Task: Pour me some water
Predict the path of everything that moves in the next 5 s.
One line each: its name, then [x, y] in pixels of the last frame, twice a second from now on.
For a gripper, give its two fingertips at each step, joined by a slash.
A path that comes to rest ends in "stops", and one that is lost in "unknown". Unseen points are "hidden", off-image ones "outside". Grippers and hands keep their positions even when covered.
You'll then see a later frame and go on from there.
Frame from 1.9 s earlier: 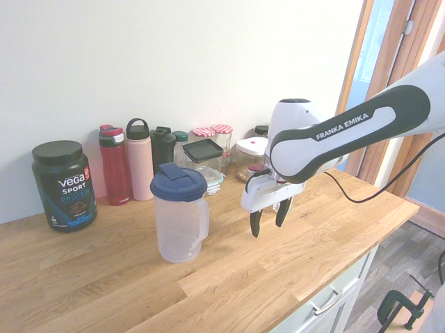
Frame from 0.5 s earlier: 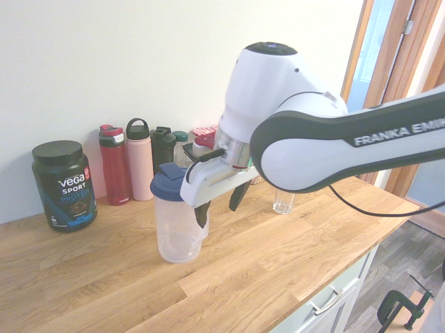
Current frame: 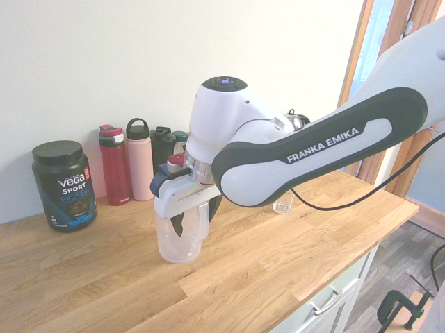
clear pitcher with blue lid: [179, 213] [179, 213] [193, 211] [208, 208] [224, 205] [305, 193] [347, 190] [361, 186] [364, 179] [348, 169] [337, 162]
white robot gripper with black fingers: [179, 236]/[209, 221] [185, 231]/[207, 219] [203, 228]/[220, 218] [222, 225]/[234, 218] [241, 222]/[249, 217] [329, 204]/[329, 200] [375, 196]/[372, 192] [388, 188]/[385, 184] [390, 175]/[387, 172] [371, 162]/[368, 158] [357, 151]/[355, 148]

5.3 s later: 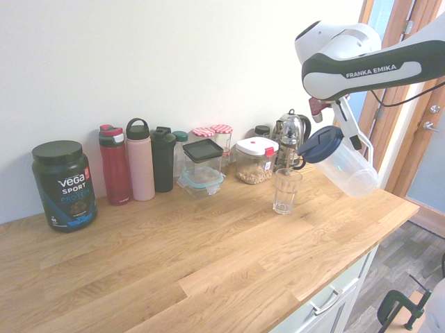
clear pitcher with blue lid: [339, 161] [340, 162] [340, 165] [338, 166] [337, 165] [351, 168] [323, 174] [292, 180] [251, 187] [189, 200] [173, 213]
white robot gripper with black fingers: [359, 149]/[356, 146] [359, 149]/[356, 146] [358, 153]/[355, 149] [357, 155]/[354, 151] [357, 154]/[355, 151] [376, 164]/[374, 160] [346, 176]/[346, 173] [312, 189]/[315, 185] [267, 202]/[273, 198] [203, 217]/[210, 213] [190, 227]/[197, 223]

